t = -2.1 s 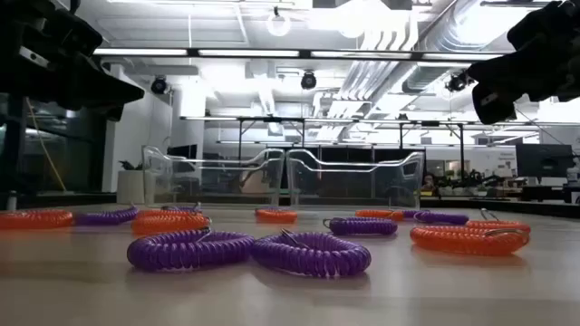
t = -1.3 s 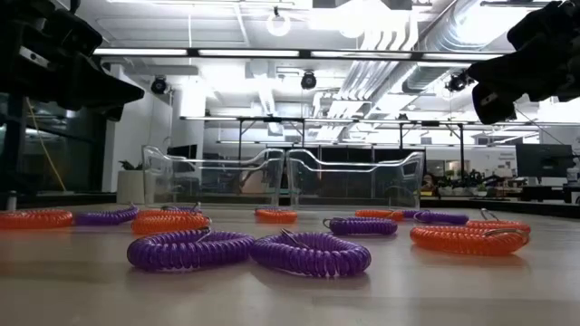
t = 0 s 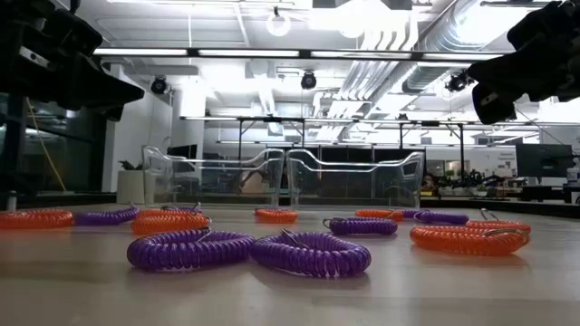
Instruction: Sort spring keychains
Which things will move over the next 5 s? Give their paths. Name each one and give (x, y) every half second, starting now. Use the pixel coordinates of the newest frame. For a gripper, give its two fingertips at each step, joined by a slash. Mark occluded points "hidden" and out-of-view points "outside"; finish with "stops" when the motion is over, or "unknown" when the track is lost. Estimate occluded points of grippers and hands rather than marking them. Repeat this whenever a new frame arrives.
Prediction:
robot's right gripper: (471, 71)/(469, 72) (471, 71)/(469, 72) (471, 71)/(469, 72) (471, 71)/(469, 72) (466, 73)/(465, 74) (458, 83)/(457, 83) (447, 107)/(447, 108) (430, 129)/(430, 130) (424, 184)/(434, 189) (402, 197)/(429, 202) (411, 216)/(435, 218)

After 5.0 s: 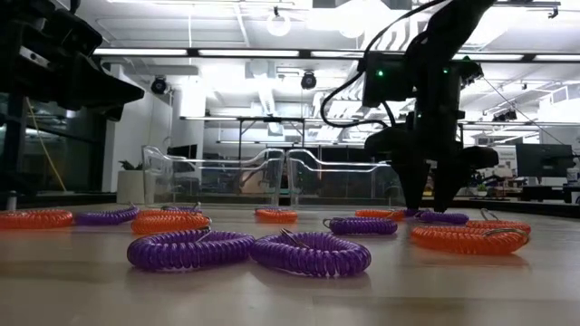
purple spring keychain: (420, 215) (422, 214) (424, 213) (422, 204) (390, 151) (359, 111) (377, 153) (395, 196) (392, 200) (389, 204) (388, 205)
robot's right gripper: (411, 216)/(435, 218) (427, 224)/(444, 224) (441, 226)/(444, 227) (438, 212)/(438, 212) (396, 150)/(396, 150) (364, 115)/(365, 115) (386, 150)/(387, 150) (385, 154)/(396, 153) (376, 148)/(389, 150) (393, 153)/(385, 158) (386, 194)/(373, 194)

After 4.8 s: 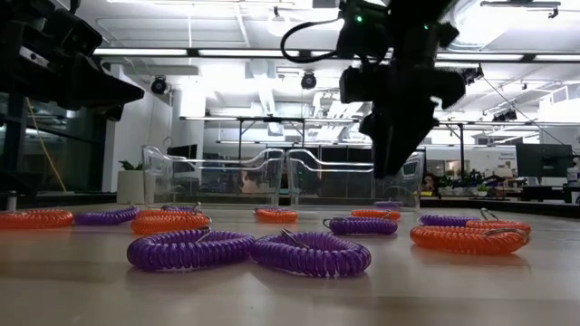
orange spring keychain: (376, 215) (376, 215) (374, 216) (372, 215) (362, 200) (325, 152) (285, 141) (250, 154) (236, 204) stops
robot's right gripper: (386, 178)/(375, 180) (391, 206)/(377, 204) (380, 223)/(367, 220) (374, 232)/(369, 230) (364, 224)/(364, 224) (304, 126)/(304, 127) (258, 115)/(259, 116) (246, 129)/(250, 131) (248, 118)/(259, 124) (290, 118)/(298, 125) (350, 125)/(357, 137)

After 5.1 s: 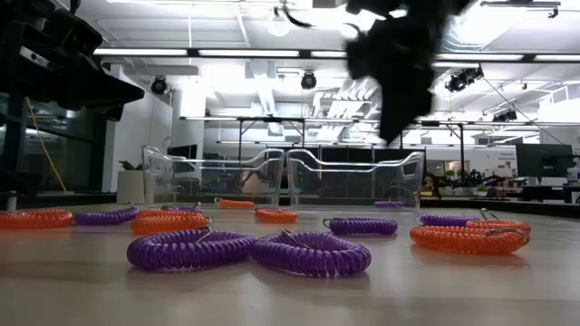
purple spring keychain: (449, 222) (449, 222) (451, 222) (452, 221) (427, 192) (385, 144) (375, 161) (373, 193) (372, 206) stops
robot's right gripper: (381, 140)/(387, 151) (444, 204)/(448, 212) (448, 236)/(451, 238) (451, 242)/(452, 241) (441, 233)/(441, 233) (381, 144)/(381, 144) (359, 125)/(359, 125) (363, 165)/(368, 166) (358, 147)/(371, 149) (397, 136)/(396, 141) (526, 180)/(491, 183)

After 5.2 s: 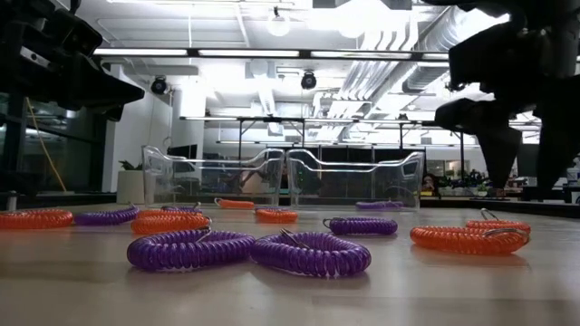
orange spring keychain: (498, 227) (498, 227) (494, 227) (490, 226) (486, 226) (425, 181) (313, 111) (248, 116) (234, 181) (234, 202) (235, 204)
robot's right gripper: (537, 193)/(495, 193) (500, 206)/(459, 200) (494, 235)/(456, 227) (505, 249)/(475, 244) (487, 246)/(486, 246) (414, 194)/(414, 194) (303, 95)/(303, 95) (249, 115)/(249, 115) (241, 138)/(245, 138) (238, 134)/(251, 134) (290, 117)/(302, 121)

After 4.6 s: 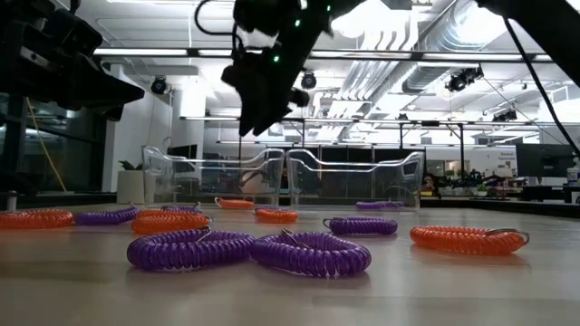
orange spring keychain: (469, 240) (469, 240) (469, 240) (469, 240) (469, 240) (469, 240) (469, 239) (469, 238) (458, 198) (444, 149) (352, 85)
robot's right gripper: (242, 131)/(255, 132) (311, 116)/(322, 120) (383, 96)/(389, 102) (451, 108)/(449, 115) (473, 202)/(474, 207) (454, 218)/(459, 223) (457, 254)/(461, 251) (473, 287)/(474, 280) (473, 274)/(473, 273) (433, 151)/(433, 151) (346, 87)/(346, 87)

